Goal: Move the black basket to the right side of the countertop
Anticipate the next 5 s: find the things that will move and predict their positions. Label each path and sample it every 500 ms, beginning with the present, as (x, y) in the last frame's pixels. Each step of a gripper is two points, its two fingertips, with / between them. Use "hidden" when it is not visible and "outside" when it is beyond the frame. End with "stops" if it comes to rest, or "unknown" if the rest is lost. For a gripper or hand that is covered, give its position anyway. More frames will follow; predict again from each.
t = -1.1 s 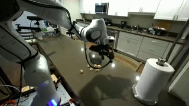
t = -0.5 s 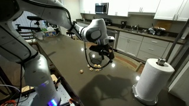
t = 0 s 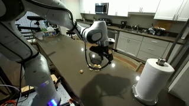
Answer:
gripper: (110, 64)/(103, 60) (104, 65)/(98, 61) (101, 66)/(96, 62) (104, 61)/(98, 56) (106, 57)/(101, 53) (104, 59)/(99, 54) (105, 61)/(100, 57) (105, 63)/(101, 60) (102, 62)/(102, 61) (101, 59)/(101, 59) (101, 56)/(101, 56)

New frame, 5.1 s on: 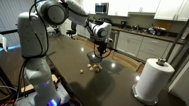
black mesh basket: (94, 57) (96, 56) (97, 56) (99, 57) (102, 59) (104, 61) (106, 65) (107, 68) (107, 69) stops
gripper: (101, 56)/(101, 56) (101, 55)/(101, 55) (102, 56)/(102, 55) (104, 59)/(104, 59) (106, 62)/(106, 62) (108, 66)/(108, 65) (109, 68)/(109, 68) (109, 72)/(109, 71) (108, 74)/(108, 73) (108, 75)/(108, 70) (109, 74)/(108, 65)

